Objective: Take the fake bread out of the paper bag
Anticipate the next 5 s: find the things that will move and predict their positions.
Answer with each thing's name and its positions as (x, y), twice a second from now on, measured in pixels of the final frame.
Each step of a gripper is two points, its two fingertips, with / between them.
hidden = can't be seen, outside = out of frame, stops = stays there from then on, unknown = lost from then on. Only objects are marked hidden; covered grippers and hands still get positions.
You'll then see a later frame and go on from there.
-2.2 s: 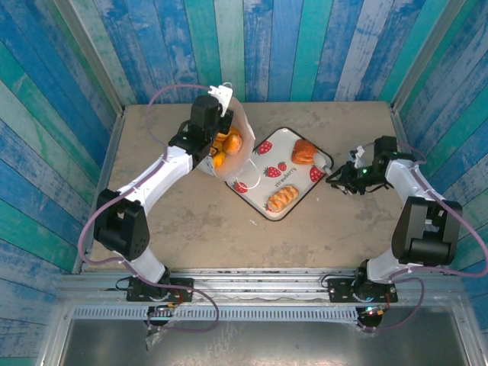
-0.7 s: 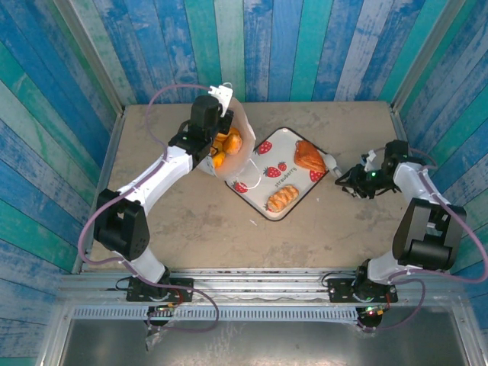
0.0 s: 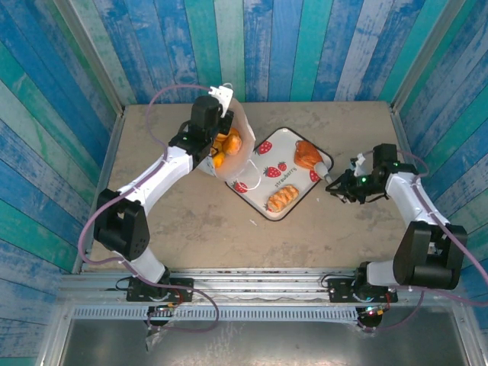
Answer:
white-tipped tongs: (332, 182) (328, 183) (329, 182) (330, 175) (304, 160) (273, 160) (259, 162) (254, 156) stops
robot's right gripper: (327, 189)/(331, 192) (324, 190)/(327, 193) (326, 187)/(329, 191) (328, 186)/(332, 189) (301, 167)/(307, 167) (268, 176)/(275, 175) (256, 174)/(265, 174) (251, 168)/(262, 168) stops

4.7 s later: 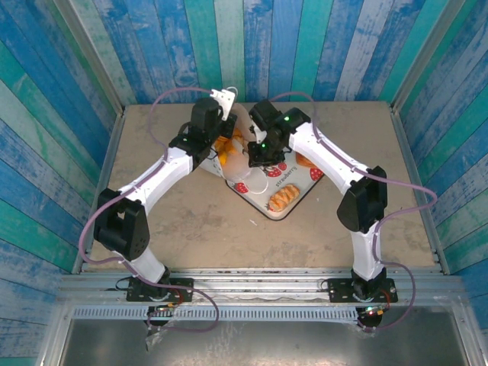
white-tipped tongs: (252, 154) (254, 155) (265, 148) (277, 147) (296, 145) (320, 160) (325, 173) (321, 174) (317, 172) (309, 167) (297, 159)
oval sugared bun: (236, 146) (236, 145) (241, 136) (248, 129) (264, 119) (296, 136) (310, 155) (309, 158) (307, 157) hidden hidden
robot's left gripper: (229, 110)/(229, 110) (229, 110)/(229, 110) (227, 106)/(227, 106) stops
robot's right gripper: (250, 166)/(259, 165) (255, 165)/(263, 164) (264, 160)/(272, 159) (276, 162)/(285, 160) (294, 159)/(303, 157) (318, 172)/(327, 171) (326, 187)/(335, 186) (324, 191)/(333, 189) (322, 191)/(330, 189) (312, 185)/(321, 182) (298, 179)/(307, 176)

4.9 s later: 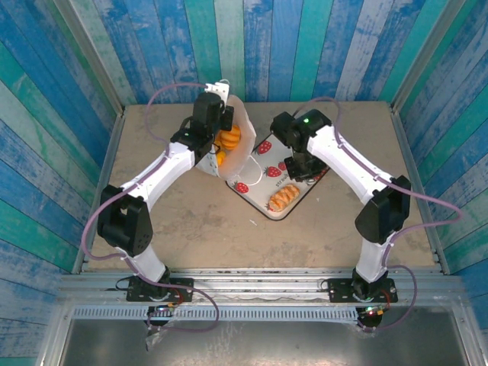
white-tipped tongs: (298, 160) (295, 156) (291, 153) (295, 152) (298, 158) (294, 159) (295, 160) (302, 153) (305, 152) (300, 158) (298, 160)
robot's right gripper: (301, 180)/(310, 177) (283, 173)/(292, 169) (284, 170)/(293, 167) (295, 168)/(308, 164) (301, 166)/(312, 161) (296, 169)/(306, 164) (298, 168)/(308, 164) (302, 162)/(312, 159) (304, 159)/(315, 156) (304, 169)/(314, 166) (300, 168)/(309, 166)

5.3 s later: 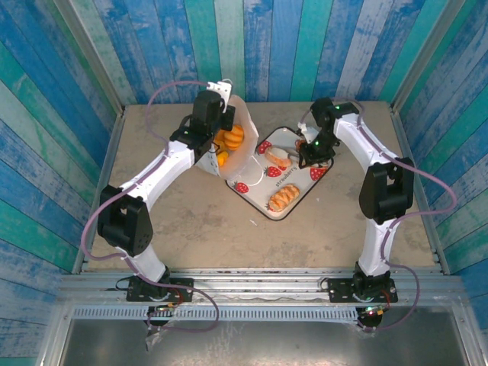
white-tipped tongs: (298, 159) (300, 154) (301, 151) (302, 151) (302, 151) (307, 148) (316, 138) (283, 153) (254, 158) (244, 151) (242, 150)
oval sugared bun: (278, 156) (279, 151) (281, 146) (284, 146) (283, 147) (281, 149) (282, 148) hidden hidden (282, 148) (282, 148)
robot's right gripper: (301, 167)/(309, 165) (300, 164)/(308, 163) (302, 159)/(309, 158) (301, 160)/(308, 160) (300, 160)/(310, 160) (305, 156)/(315, 156) (310, 149)/(320, 149) (277, 163)/(287, 160) (251, 171)/(262, 169) (245, 162)/(256, 161) (241, 159)/(252, 159)

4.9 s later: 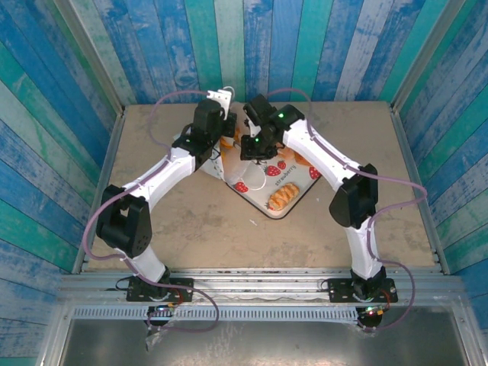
white-tipped tongs: (242, 149) (241, 151) (239, 149) (240, 149) (248, 150) (268, 153) (288, 155) (316, 163) (327, 177) (321, 179) (313, 177)
striped croissant: (230, 136) (231, 136) (231, 136) (231, 136) (237, 134) (252, 135) (267, 135) (296, 142) (314, 164) (308, 171) (301, 172)
robot's right gripper: (242, 158)/(253, 158) (241, 159)/(253, 159) (239, 158)/(252, 158) (241, 156)/(249, 156) (243, 156)/(250, 155) (248, 160)/(256, 159) (266, 166)/(274, 165) (314, 176)/(322, 175) (326, 190)/(334, 189) (320, 192)/(327, 191) (312, 191)/(323, 189)

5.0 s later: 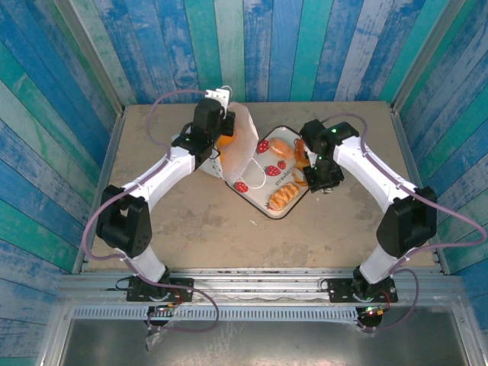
white-tipped tongs: (313, 177) (312, 173) (310, 169) (295, 166) (260, 165) (240, 162) (237, 165) (236, 170) (234, 173) (238, 171) (242, 168)
robot's left gripper: (226, 111)/(226, 111) (227, 111)/(227, 111) (227, 111)/(227, 111) (228, 112)/(228, 112) (229, 113)/(229, 113) (228, 115)/(228, 115) (229, 115)/(229, 115) (229, 117)/(229, 117) (230, 118)/(230, 118) stops
robot's right gripper: (312, 191)/(323, 189) (307, 186)/(320, 183) (307, 184)/(319, 180) (304, 172)/(315, 170) (253, 175)/(263, 173) (240, 171)/(251, 170) (236, 174)/(247, 173) (235, 183)/(246, 182) (233, 188)/(245, 187) (233, 186)/(240, 186) (237, 182)/(244, 181)

